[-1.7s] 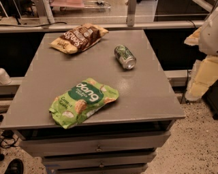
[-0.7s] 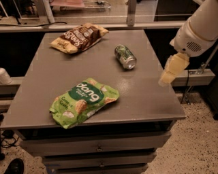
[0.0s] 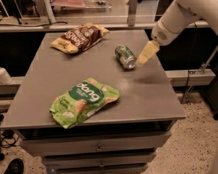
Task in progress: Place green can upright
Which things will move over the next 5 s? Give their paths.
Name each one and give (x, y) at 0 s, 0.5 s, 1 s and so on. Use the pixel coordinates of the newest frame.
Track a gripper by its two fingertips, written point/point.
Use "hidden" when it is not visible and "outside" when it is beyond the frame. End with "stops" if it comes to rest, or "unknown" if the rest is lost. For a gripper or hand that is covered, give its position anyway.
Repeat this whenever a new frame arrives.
green can: (125, 57) (125, 57) (125, 57) (125, 57) (125, 57) (125, 57) (125, 57) (125, 57) (126, 58) (127, 57) (131, 51)
robot gripper with yellow fingers: (138, 65)/(155, 39) (128, 54)/(147, 35) (122, 48)/(143, 32) (119, 48)/(143, 33) (117, 51)/(143, 39) (113, 52)/(141, 42) (107, 53)/(136, 42) (106, 56)/(133, 46) (111, 59)/(130, 49) (116, 57)/(130, 49) (120, 49)/(135, 43)

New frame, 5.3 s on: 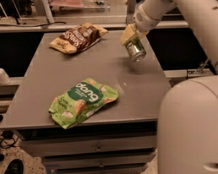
green can: (134, 47) (129, 44) (123, 38) (120, 35) (122, 37) (121, 39) (118, 40) (115, 42) (113, 43) (114, 45) (115, 47)
robot gripper with yellow fingers: (123, 43)/(138, 38) (119, 38)/(131, 33) (114, 31)/(123, 27) (111, 28)/(118, 23) (112, 31)/(118, 25) (111, 34)/(117, 26) (108, 36)/(114, 28) (106, 38)/(112, 29) (105, 41)/(111, 31) (107, 43)/(112, 33) (109, 45)/(114, 34)

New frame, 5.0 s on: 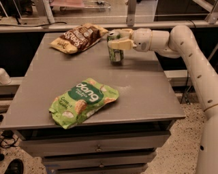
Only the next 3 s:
green can: (115, 47) (117, 48) (118, 49) (120, 51) stops
robot gripper with yellow fingers: (109, 45)/(114, 34) (110, 46)/(116, 35) (114, 50)/(120, 33) (118, 55)/(124, 30) (124, 52)/(134, 22) (129, 46)/(147, 11) (135, 39)/(160, 0)

